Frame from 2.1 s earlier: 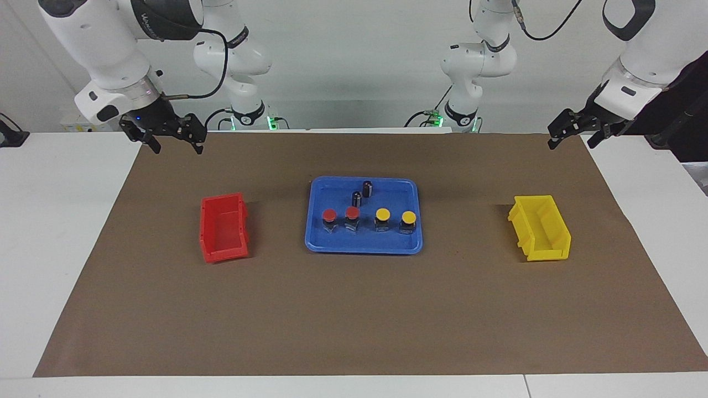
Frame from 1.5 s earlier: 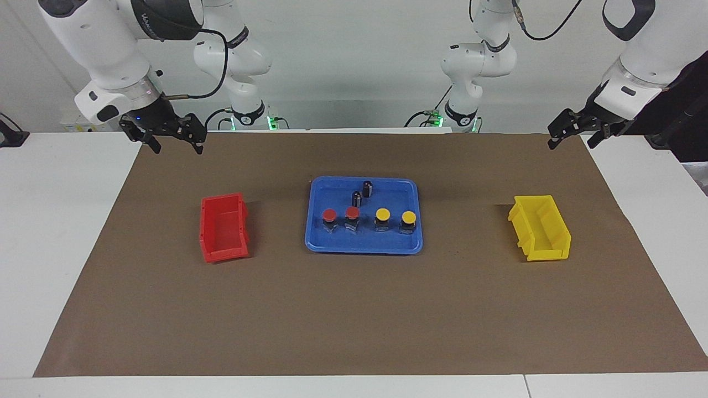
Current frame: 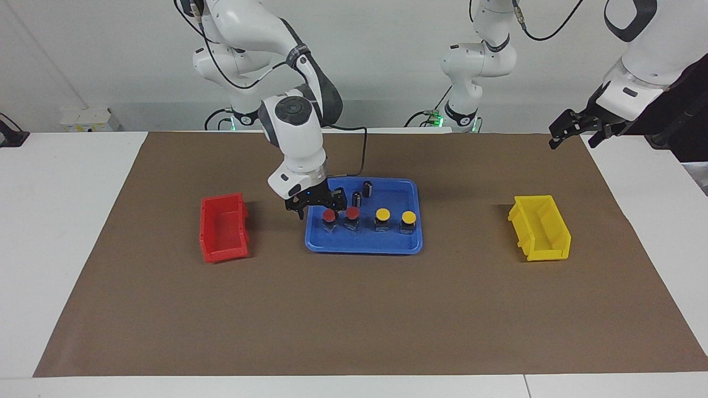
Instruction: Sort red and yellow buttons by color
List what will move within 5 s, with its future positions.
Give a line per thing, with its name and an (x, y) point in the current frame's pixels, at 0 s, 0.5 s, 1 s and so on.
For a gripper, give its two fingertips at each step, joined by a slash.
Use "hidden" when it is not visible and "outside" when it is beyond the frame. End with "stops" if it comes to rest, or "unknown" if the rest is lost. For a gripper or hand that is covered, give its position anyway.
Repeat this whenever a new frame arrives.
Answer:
red push button: (330, 220) (330, 220) (330, 220) (321, 220) (282, 215) (224, 209) (222, 215) stops
yellow push button: (407, 222) (407, 222) (407, 222) (407, 222) (407, 222) (407, 222) (407, 222) (409, 221) (473, 211) (543, 204) (545, 211)
robot's left gripper: (554, 146)/(591, 144) (552, 146)/(588, 144) (547, 145)/(582, 143) (538, 157)/(573, 154) (436, 196)/(467, 190) (412, 220)/(432, 215) (400, 219)/(420, 215) (402, 222)/(414, 219) (461, 199)/(474, 195) (552, 202)/(563, 196) (545, 211)/(555, 206)
robot's right gripper: (304, 218)/(336, 218) (311, 216)/(342, 215) (315, 219)/(339, 218) (321, 219)/(334, 219) (273, 215)/(288, 215) (204, 210)/(220, 208) (214, 216)/(228, 214) (212, 219)/(228, 217) (203, 206)/(232, 202) (302, 203)/(336, 203) (329, 212)/(360, 213)

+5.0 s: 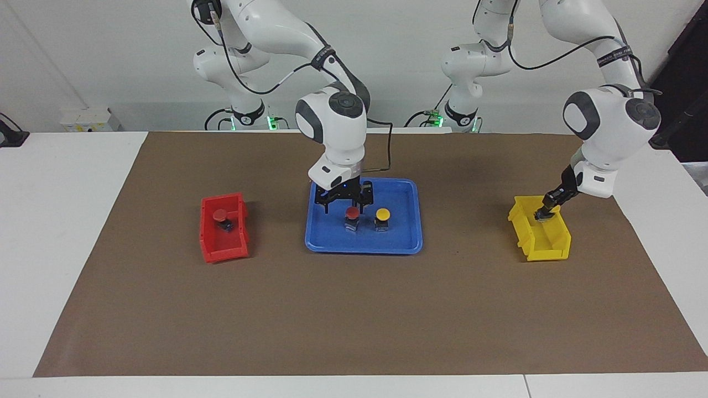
red push button: (352, 219) (352, 219) (339, 220) (326, 221) (273, 219) (228, 224) (223, 231) stops
yellow push button: (382, 219) (382, 219) (382, 219) (382, 219) (382, 219) (382, 219) (382, 219) (390, 213) (501, 213) (544, 220) (552, 228)
robot's left gripper: (546, 211)/(556, 206) (536, 214)/(545, 209) (535, 215)/(548, 208) (545, 200)/(570, 192) (430, 199)/(463, 196) (370, 211)/(401, 211) (369, 215)/(395, 215) (374, 216)/(387, 215) (492, 207)/(506, 205) (561, 216)/(574, 215) (544, 226)/(557, 225)
robot's right gripper: (328, 212)/(360, 213) (335, 214)/(364, 213) (340, 216)/(360, 216) (341, 218)/(354, 218) (257, 217)/(273, 216) (207, 227)/(223, 224) (213, 233)/(228, 229) (213, 233)/(227, 229) (210, 234)/(231, 229) (186, 201)/(223, 193) (150, 137)/(193, 133)

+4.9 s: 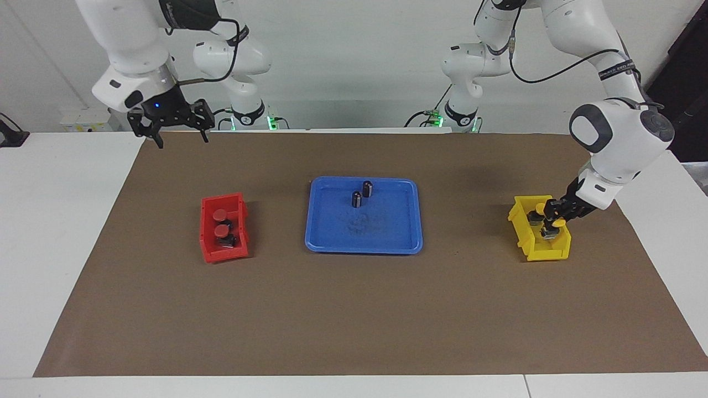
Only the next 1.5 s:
robot's right gripper: (160, 143)/(202, 138) (133, 145)/(176, 143) (138, 146)/(180, 144) (143, 146)/(184, 143)

